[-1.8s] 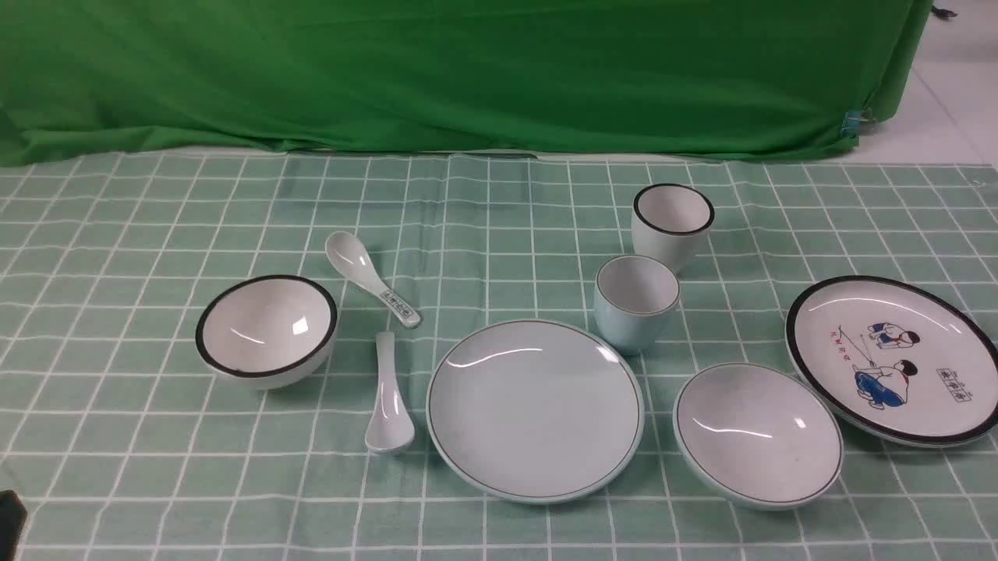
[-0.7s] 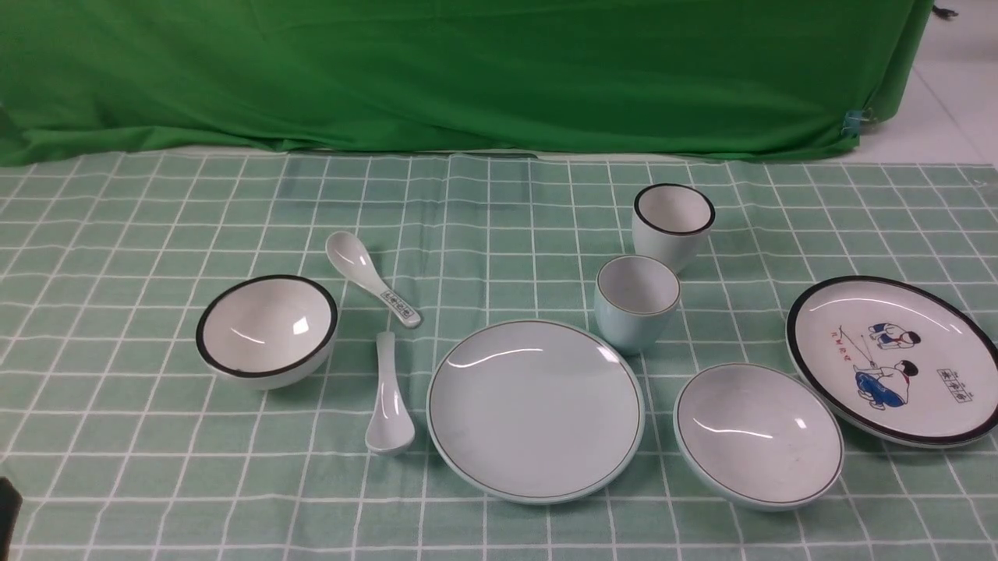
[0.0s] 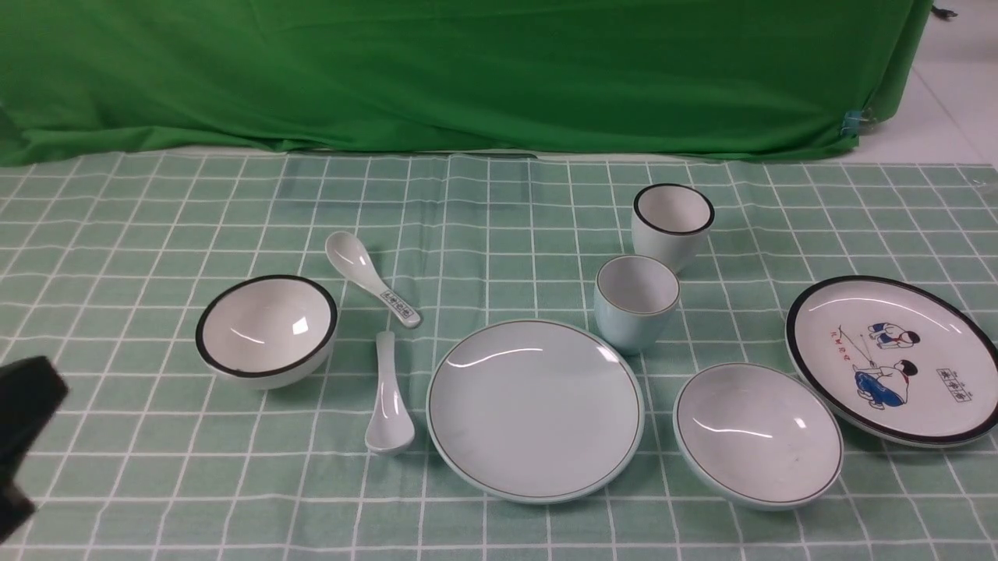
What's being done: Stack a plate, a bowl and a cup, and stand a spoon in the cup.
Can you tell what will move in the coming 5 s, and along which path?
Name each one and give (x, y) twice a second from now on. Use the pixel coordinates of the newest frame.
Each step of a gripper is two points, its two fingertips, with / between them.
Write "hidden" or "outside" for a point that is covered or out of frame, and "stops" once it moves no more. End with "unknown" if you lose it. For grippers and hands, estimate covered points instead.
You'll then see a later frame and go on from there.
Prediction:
pale blue bowl: (758, 436) (758, 436) (758, 436) (758, 436) (758, 436) (759, 438) (754, 435) (655, 404) (556, 380) (548, 387) (545, 389)
robot's left gripper: (12, 361)/(15, 361) (249, 364)/(251, 365) (242, 377)/(245, 378) (251, 391)/(253, 392) (180, 398)/(182, 400) (147, 377)/(150, 379) stops
robot's right gripper: outside outside outside (868, 448)/(891, 429) (726, 475)/(760, 439) (677, 500)/(713, 463) (694, 491)/(708, 474) (543, 428)/(549, 419) (497, 433)/(503, 424) (474, 461)/(510, 415) (595, 281)/(629, 251)

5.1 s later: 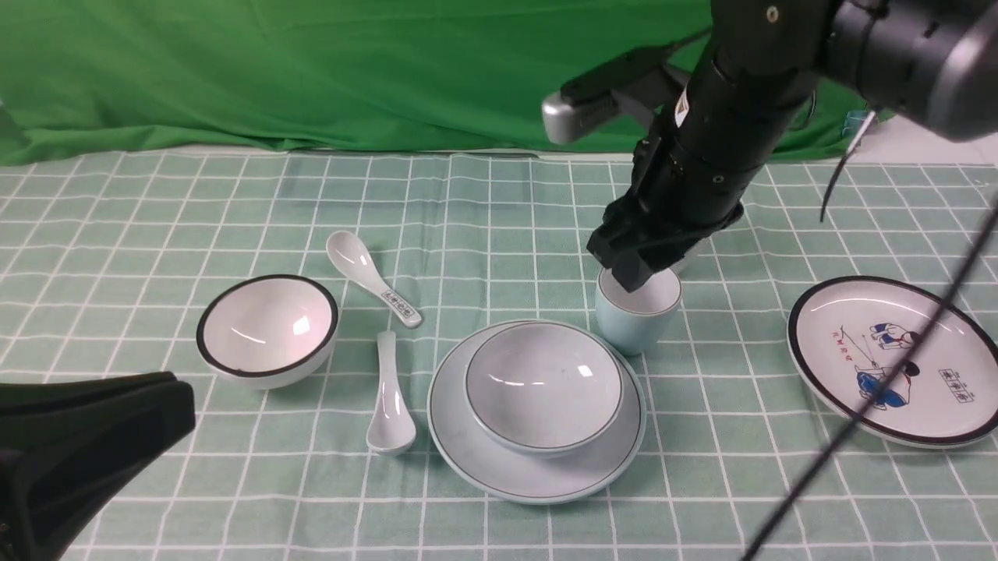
pale blue cup: (636, 304) (636, 304) (646, 316) (581, 349) (552, 363) stops
robot's left gripper: (147, 376)/(150, 378) (147, 376)/(150, 378) (151, 386)/(153, 388) (152, 390)/(155, 393) (155, 401)/(157, 403) (172, 418)/(175, 421) (394, 449)/(396, 451) (402, 336)/(407, 339) (367, 338)/(406, 346) (372, 359)/(408, 367) (383, 368)/(396, 371)
robot's right gripper: (607, 281)/(642, 255) (582, 313)/(616, 289) (598, 323)/(604, 318) (498, 376)/(505, 369) (500, 383)/(507, 376) (482, 385)/(525, 350) (661, 362)/(671, 351) (805, 442)/(814, 427) (810, 437)/(822, 419) (810, 460)/(823, 440) (812, 465)/(825, 444)

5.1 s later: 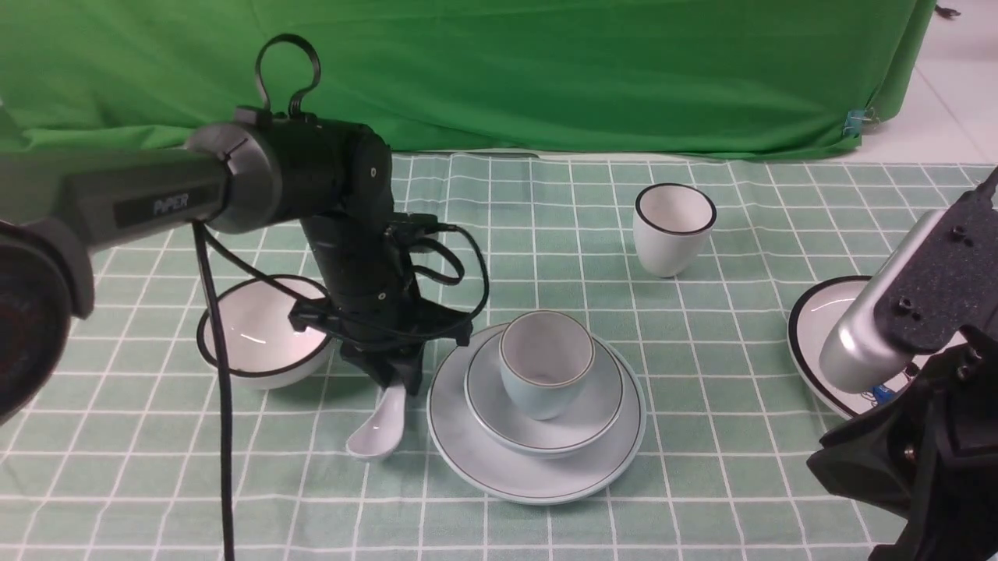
plain white spoon: (385, 407) (522, 240) (574, 256) (561, 302) (560, 324) stops
robot's left gripper: (394, 367)/(407, 369) (536, 162)/(553, 168) (604, 204)/(619, 213) (589, 273)/(603, 281) (577, 268)/(616, 290) (490, 240)/(511, 252) (144, 367)/(145, 368) (148, 431)/(150, 433) stops
robot's right gripper: (815, 463)/(827, 442) (853, 434)/(866, 412) (851, 427)/(865, 405) (851, 427)/(865, 404) (851, 426)/(865, 404) (894, 377)/(909, 354) (948, 437)/(950, 434) (943, 438)/(949, 430) outside outside outside

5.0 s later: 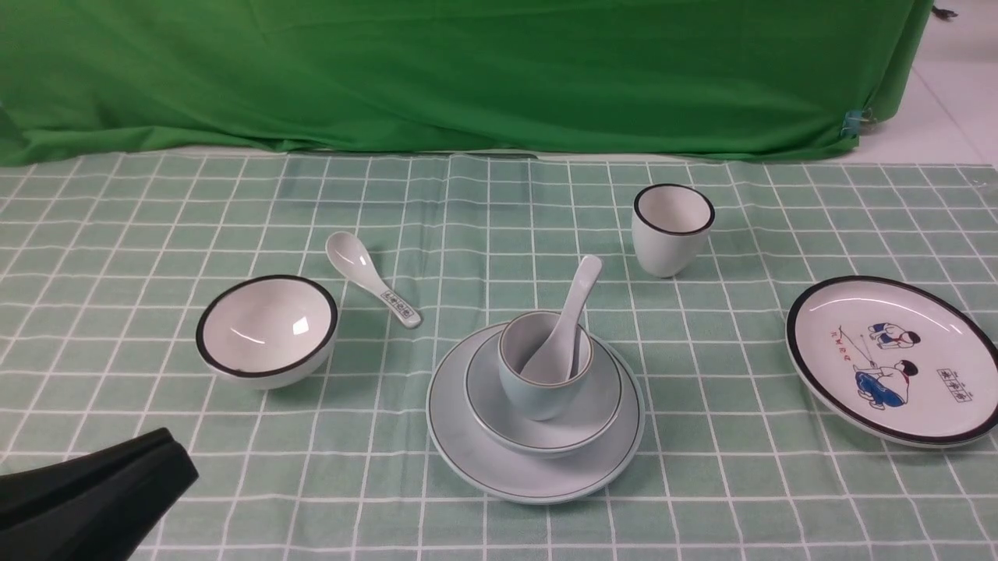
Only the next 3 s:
robot's left gripper: (150, 433)/(152, 435) (152, 434)/(154, 436) outside outside stops

